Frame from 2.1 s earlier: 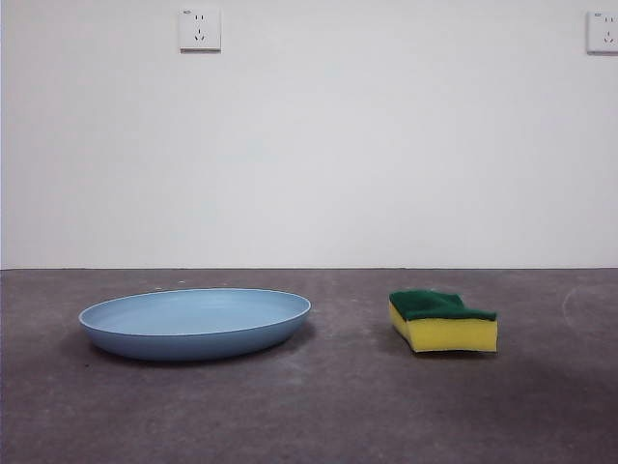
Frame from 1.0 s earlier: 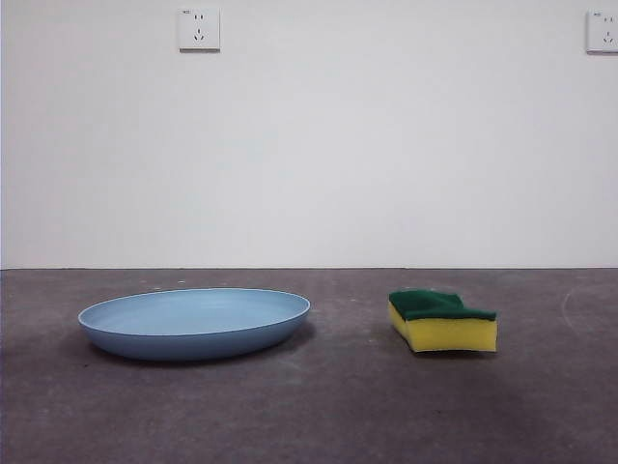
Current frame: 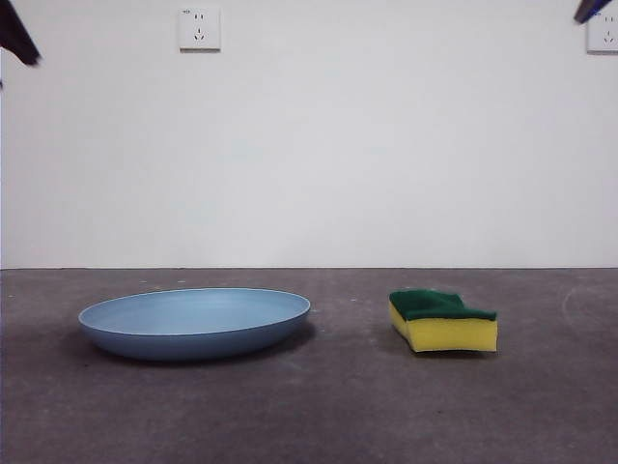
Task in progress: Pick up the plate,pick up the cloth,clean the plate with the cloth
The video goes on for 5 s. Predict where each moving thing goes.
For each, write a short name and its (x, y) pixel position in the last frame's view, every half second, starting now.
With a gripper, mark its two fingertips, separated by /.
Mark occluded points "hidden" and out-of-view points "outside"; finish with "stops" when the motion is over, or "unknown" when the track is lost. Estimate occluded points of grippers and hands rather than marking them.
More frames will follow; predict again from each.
blue plate: (194, 324) (194, 324) (194, 324) (194, 324) (194, 324) (195, 326) (199, 282) (165, 103) (139, 52) (135, 115) (239, 247)
yellow and green sponge: (442, 321) (442, 321) (442, 321) (442, 321) (442, 321) (442, 321) (442, 321) (442, 321) (442, 321) (430, 302) (356, 142)
left gripper: (37, 63)/(1, 87) (92, 177)/(39, 205) (125, 265)/(72, 285) (136, 293)/(84, 311) (134, 308)/(90, 319) (119, 322)/(106, 325) (123, 264)/(112, 266) (83, 84)/(73, 87) (41, 31)/(32, 35) (46, 85)/(36, 89) (157, 212)/(148, 214)
right gripper: (577, 20)/(616, 60) (560, 13)/(616, 53) (560, 13)/(616, 53) (560, 13)/(616, 53) (560, 13)/(616, 53) (560, 13)/(616, 53) (529, 43)/(589, 89) (453, 188)/(507, 202) (416, 308)/(462, 304) (425, 289)/(436, 289) (357, 125)/(368, 127)

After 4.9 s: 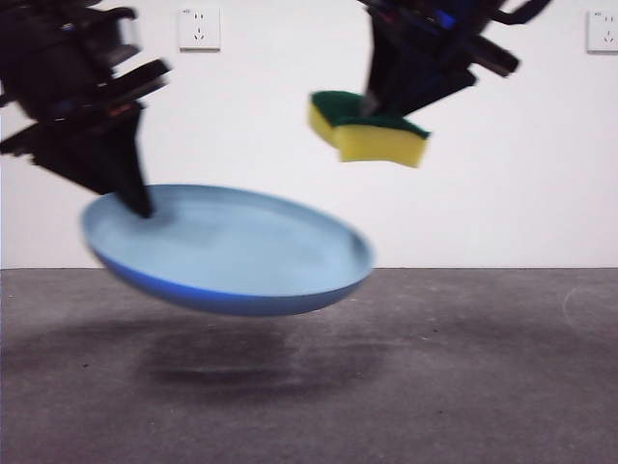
blue plate: (227, 249) (321, 227) (332, 226) (351, 205) (346, 204) (268, 269) (207, 322) stops
yellow and green sponge: (368, 129) (277, 233) (413, 211) (331, 218) (369, 186) (352, 122) (413, 101) (445, 192) (459, 324) stops
left gripper: (148, 215)/(138, 217) (226, 191)/(216, 193) (231, 193)/(221, 195) (250, 174)/(240, 177) (244, 178)/(235, 180) (183, 243)/(174, 245) (155, 263)/(127, 268) (185, 143)/(125, 156) (158, 2)/(111, 22) (131, 10)/(82, 32) outside
right gripper: (368, 113)/(379, 115) (281, 210)/(294, 212) (404, 204)/(415, 204) (338, 199)/(350, 201) (370, 178)/(381, 178) (351, 113)/(362, 115) (414, 88)/(426, 89) (439, 176)/(457, 178) (436, 272)/(481, 278) (454, 179)/(509, 189) outside

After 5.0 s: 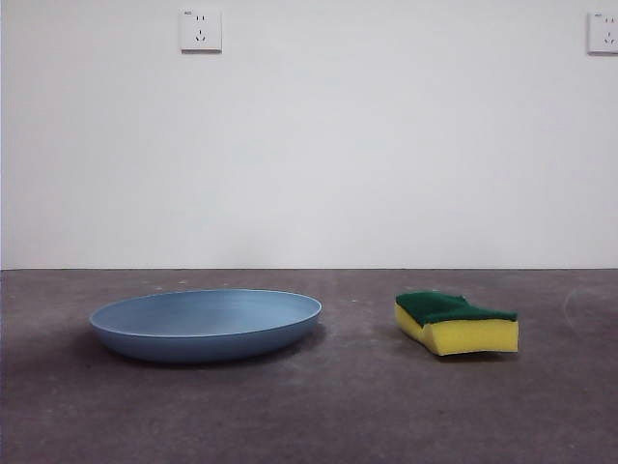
left gripper: outside (129, 63)/(126, 70) (129, 63)/(126, 70) (105, 28)/(101, 36) outside outside outside outside outside outside outside
right gripper: outside (462, 74)/(466, 82) (463, 77)/(468, 85) (463, 77)/(468, 85) (463, 77)/(468, 85) (463, 77)/(468, 85) (463, 77)/(468, 85) (466, 74)/(471, 82) (474, 66)/(479, 74) outside outside

